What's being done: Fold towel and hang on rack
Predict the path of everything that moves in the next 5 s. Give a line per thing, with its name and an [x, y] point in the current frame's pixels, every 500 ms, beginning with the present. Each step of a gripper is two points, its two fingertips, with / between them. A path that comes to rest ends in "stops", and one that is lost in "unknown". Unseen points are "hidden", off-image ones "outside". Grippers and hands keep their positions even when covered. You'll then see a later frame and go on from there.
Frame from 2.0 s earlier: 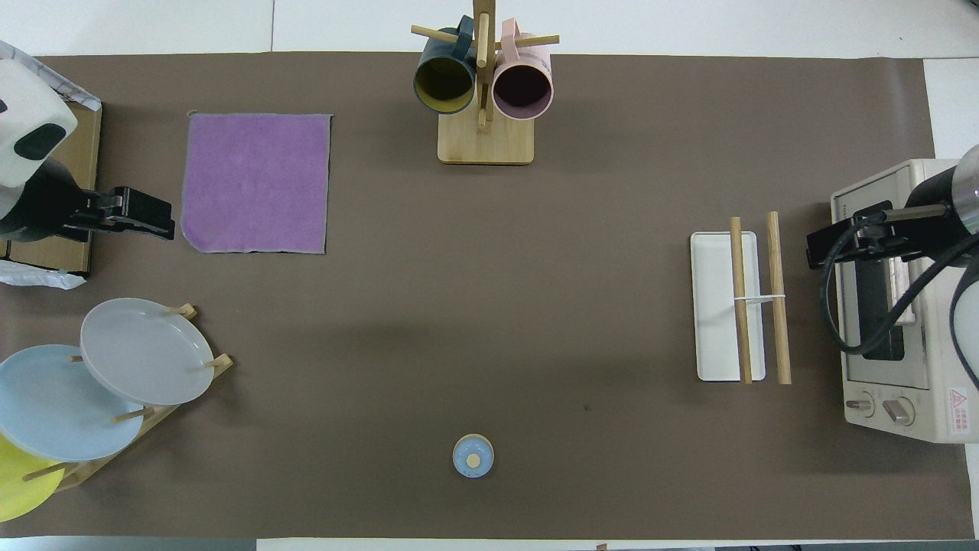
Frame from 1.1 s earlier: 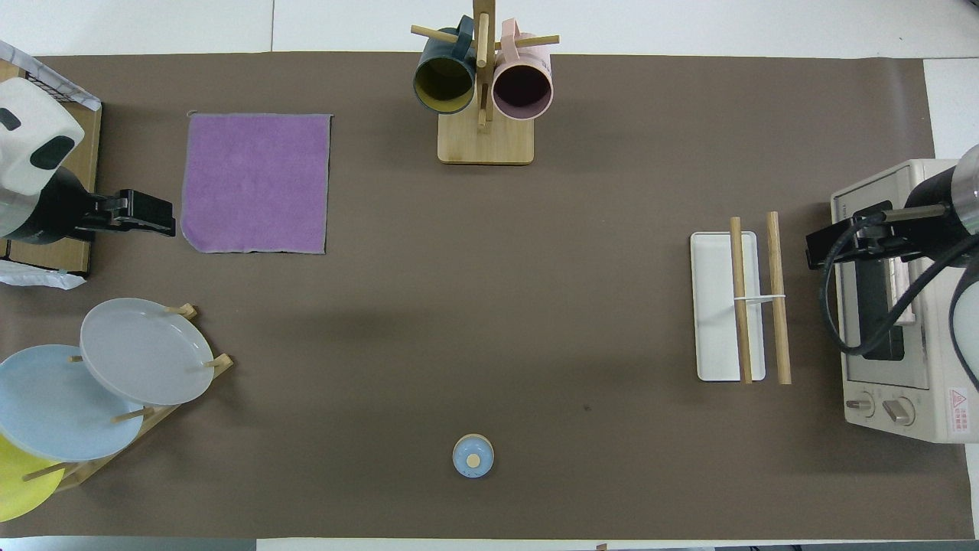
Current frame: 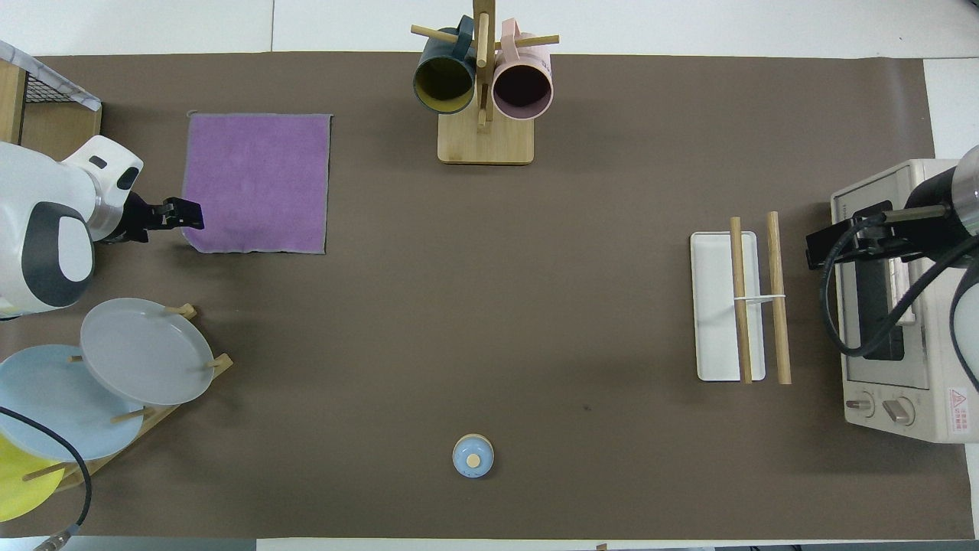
purple and grey towel: [257, 182] [257, 182] [257, 182] [257, 182] [281, 181] [299, 194] stops
robot's left gripper: [200, 223]/[150, 236] [189, 230]/[175, 234] [184, 233]/[183, 233] [183, 222]/[182, 222] [247, 207]/[246, 207] [315, 252]/[307, 251] [296, 236]/[243, 239] [289, 229]/[244, 238] [287, 226]/[256, 231] [278, 228]/[269, 229] [275, 220]/[274, 221]
robot's right gripper: [902, 251]/[815, 258] [901, 252]/[814, 259] [901, 253]/[815, 260] [901, 253]/[815, 260] [901, 253]/[815, 260] [901, 254]/[814, 260] [901, 254]/[814, 260] [901, 258]/[814, 264] [894, 275]/[809, 282] [894, 280]/[809, 287] [883, 283]/[801, 288]

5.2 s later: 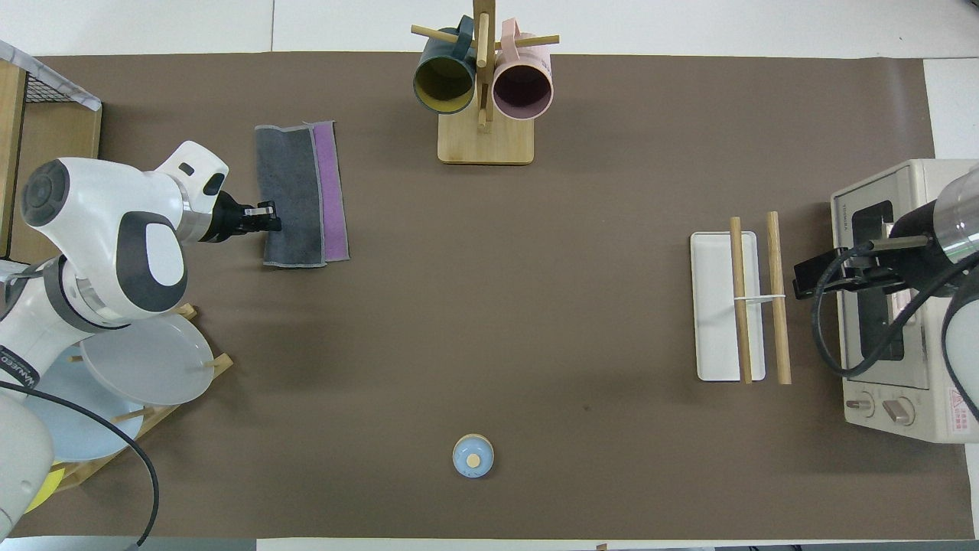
purple and grey towel: [301, 194] [310, 206] [357, 230] [401, 247] [416, 253] [432, 259] [438, 261] [437, 259] [463, 266] [521, 282] [575, 303]
robot's left gripper: [275, 207]/[274, 207] [303, 193]/[302, 194] [348, 199]/[348, 200] [419, 219]/[419, 220] [436, 234]/[436, 235] [435, 233]/[436, 235] [435, 232]/[435, 233] [435, 233]/[436, 234] [434, 231]/[437, 239] [385, 187]/[405, 259] [277, 177]/[283, 255]
robot's right gripper: [874, 289]/[794, 289] [842, 316]/[773, 288] [725, 304]/[684, 231] [558, 289]/[543, 201] [501, 286]/[503, 198] [464, 278]/[467, 195] [458, 267]/[457, 200] [453, 234]/[453, 231] [452, 243]/[452, 241] [510, 276]/[509, 275] [597, 278]/[596, 277]

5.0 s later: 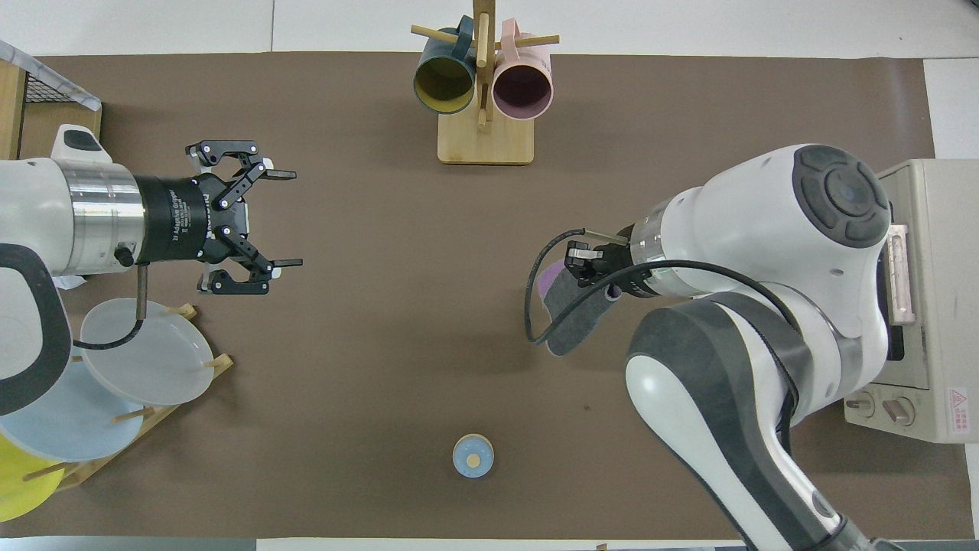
purple and grey towel: [575, 303] [664, 285] [711, 287] [742, 286] [747, 287] [751, 288] [748, 289] stops
robot's left gripper: [277, 177]/[283, 255] [216, 193]/[198, 263] [202, 223]/[152, 270] [170, 239]/[97, 262] [161, 247]/[79, 256] [163, 257]/[84, 261] [157, 253]/[77, 258] stops
robot's right gripper: [597, 278]/[596, 277] [676, 276]/[674, 276] [740, 278]/[738, 278] [793, 274]/[792, 275] [802, 287]/[800, 287] [813, 287]/[791, 291] [856, 271]/[790, 285] [929, 254]/[850, 272] [934, 238]/[850, 255] stops

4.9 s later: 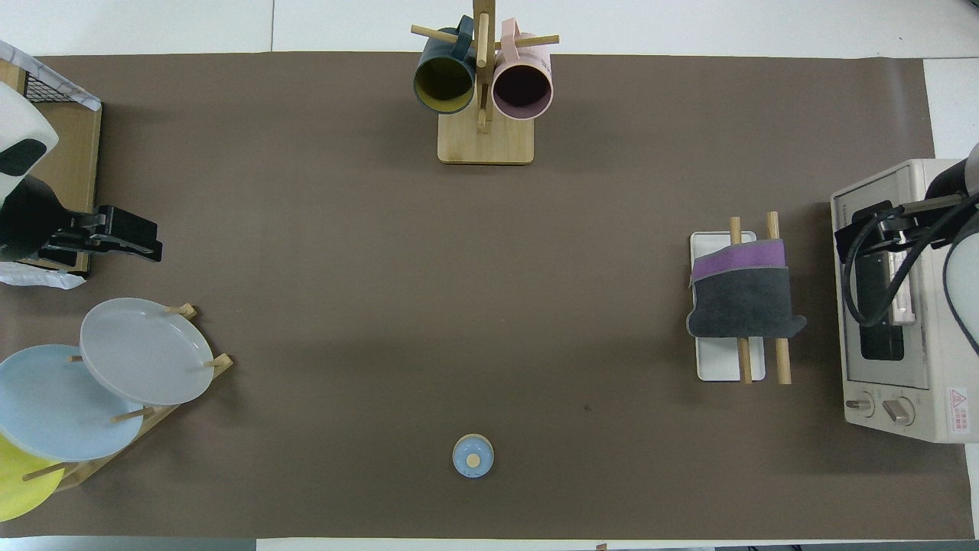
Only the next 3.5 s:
robot's right gripper: [932, 238]/[846, 252] [941, 240]/[854, 251] [946, 241]/[861, 248] [947, 241]/[862, 248] [946, 234]/[861, 242] [958, 232]/[871, 239] [941, 231]/[857, 237] [939, 234]/[855, 240]

